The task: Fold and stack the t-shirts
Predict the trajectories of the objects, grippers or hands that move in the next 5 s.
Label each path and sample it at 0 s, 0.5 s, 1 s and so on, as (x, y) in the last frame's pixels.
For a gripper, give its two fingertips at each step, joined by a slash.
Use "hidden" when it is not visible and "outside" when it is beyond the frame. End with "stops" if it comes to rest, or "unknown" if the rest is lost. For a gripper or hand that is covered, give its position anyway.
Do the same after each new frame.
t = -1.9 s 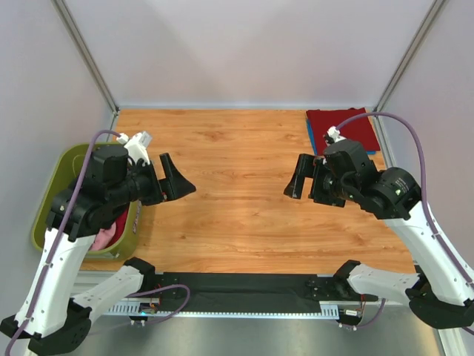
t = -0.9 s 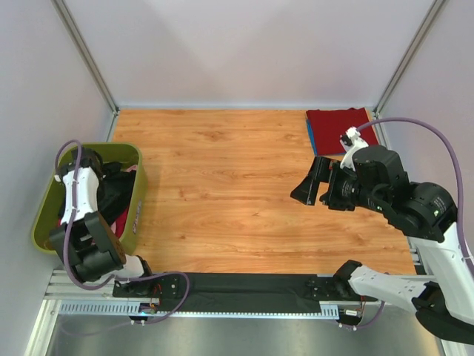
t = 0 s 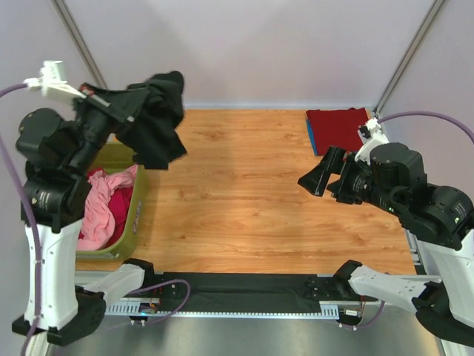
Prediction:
black t-shirt: (156, 122) (247, 218) (248, 219) (248, 218) (251, 187) (255, 207) (258, 224) stops
robot's left gripper: (148, 87)/(148, 87) (225, 213)/(234, 211) (208, 224)/(220, 221) (218, 221)/(222, 221) (220, 162)/(220, 162) (208, 227)/(210, 227) (197, 215)/(209, 213) (212, 197)/(223, 196) (225, 193)/(236, 195) (238, 189)/(249, 193) (237, 186)/(247, 187)
robot's right gripper: (299, 179)/(326, 184) (292, 189)/(319, 193) (277, 182)/(292, 185) (269, 183)/(274, 184) (302, 145)/(302, 145) (317, 231)/(318, 231) (294, 207)/(304, 211) (306, 195)/(316, 199) (316, 200)/(323, 205) (320, 210)/(323, 212) (324, 214)/(324, 214)

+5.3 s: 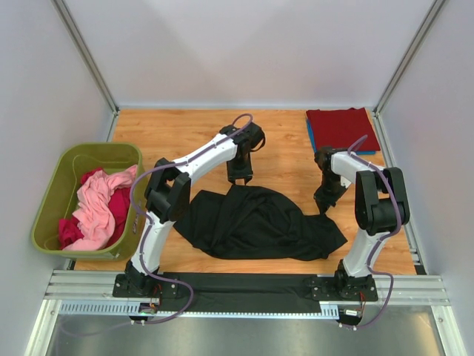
black t-shirt: (258, 225) (258, 225) (258, 225) (258, 224) (259, 172) (264, 165) (268, 181) (269, 159) (297, 148) (304, 184) (283, 205)
robot's left gripper: (236, 184)/(244, 184) (236, 192)/(243, 189) (239, 192)/(246, 189) (241, 189)/(241, 189) (193, 124)/(193, 124) (170, 130)/(170, 130) (167, 132)/(167, 132) (180, 104)/(180, 104) (176, 117)/(176, 117) (191, 149)/(191, 149) (199, 150)/(199, 150)
robot's right gripper: (324, 214)/(324, 214) (323, 214)/(323, 214) (323, 214)/(323, 214) (324, 210)/(324, 210) (365, 134)/(365, 134) (388, 140)/(388, 140) (387, 132)/(387, 132) (376, 74)/(376, 74) (431, 92)/(431, 92) (465, 147)/(465, 147) (343, 119)/(343, 119)

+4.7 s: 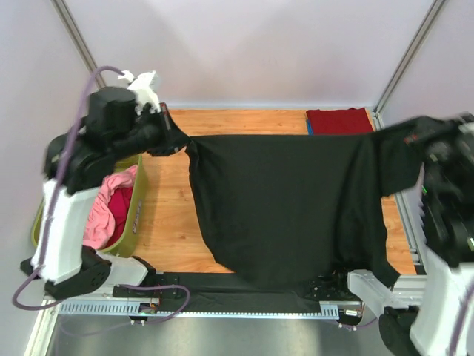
black t-shirt: (296, 204) (274, 206) (270, 191) (274, 195) (270, 189) (272, 176) (280, 182) (271, 207) (269, 214) stops
robot's left gripper: (192, 138)/(192, 138) (199, 154)/(199, 154) (195, 138)/(195, 138) (199, 144)/(199, 144) (189, 148)/(189, 148) (178, 106)/(178, 106) (170, 145)/(170, 145) (179, 174)/(179, 174) (186, 195)/(186, 195) stops
robot's right gripper: (424, 116)/(424, 116) (324, 125)/(324, 125) (306, 109)/(306, 109) (330, 122)/(330, 122) (328, 144)/(328, 144) (358, 105)/(358, 105) (393, 140)/(393, 140) (299, 138)/(299, 138) (272, 148)/(280, 148) (290, 148)/(296, 149) (281, 154)/(287, 155)

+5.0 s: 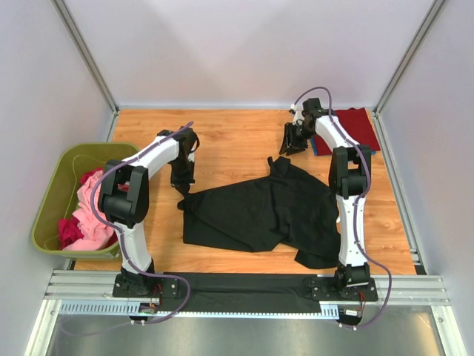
black t-shirt: (269, 214) (269, 214) (269, 214) (270, 209) (285, 161) (277, 175) (292, 209) (265, 212) (251, 185) (251, 187) (252, 193)
robot's left gripper: (186, 196)/(186, 196) (186, 196)/(186, 196) (188, 189)/(188, 189) (186, 175)/(186, 175) (171, 135)/(171, 135) (144, 155)/(144, 155) (162, 140)/(162, 140) (185, 144)/(185, 144) (187, 130)/(187, 130) (182, 133)/(182, 133) (181, 154)/(181, 154)
robot's right gripper: (281, 154)/(287, 154) (281, 156)/(285, 156) (281, 157)/(284, 157) (289, 154)/(289, 154) (359, 92)/(359, 92) (425, 127)/(425, 127) (441, 101)/(441, 101) (323, 95)/(323, 95) (311, 106)/(311, 106) (314, 108)/(314, 108) (324, 123)/(324, 123)

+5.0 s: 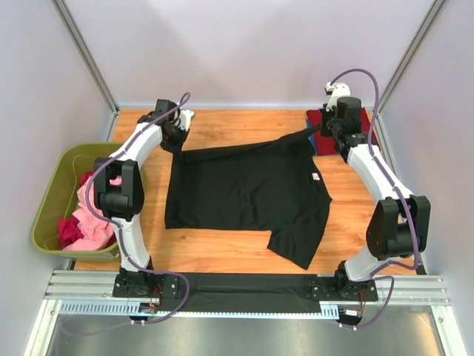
robot's left gripper: (181, 154)/(181, 154) (176, 165)/(176, 165) (169, 170)/(173, 172) (179, 161)/(185, 161) (175, 182)/(180, 183) (183, 160)/(190, 160) (197, 168)/(203, 168) stops
robot's right gripper: (324, 123)/(324, 123) (322, 161)/(322, 161) (318, 184)/(320, 185) (308, 173)/(313, 175) (310, 194)/(312, 194) (311, 163)/(319, 165) (301, 144)/(311, 146) (315, 158)/(315, 158) (324, 158)/(325, 158) (315, 139)/(325, 144) (311, 154)/(319, 159)

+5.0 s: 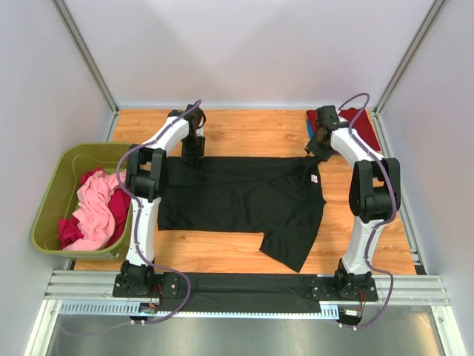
black t-shirt: (247, 201) (247, 202) (247, 202) (247, 202) (247, 202) (247, 202) (247, 202) (245, 202) (243, 202) (240, 202) (238, 202)
robot's left gripper: (194, 168)/(201, 168) (193, 168)/(200, 168) (192, 167)/(200, 167) (182, 165)/(191, 164) (174, 171)/(183, 170) (171, 178)/(179, 177) (168, 181)/(176, 180) (170, 181)/(174, 181) (165, 175)/(165, 175) (161, 171)/(161, 171) (160, 164)/(167, 165)
robot's right gripper: (311, 154)/(319, 159) (318, 164)/(318, 164) (323, 165)/(329, 168) (294, 177)/(300, 178) (281, 182)/(291, 182) (281, 177)/(289, 176) (281, 178)/(284, 178) (282, 176)/(282, 176) (276, 186)/(276, 186) (268, 191)/(268, 191) (264, 191)/(271, 192)

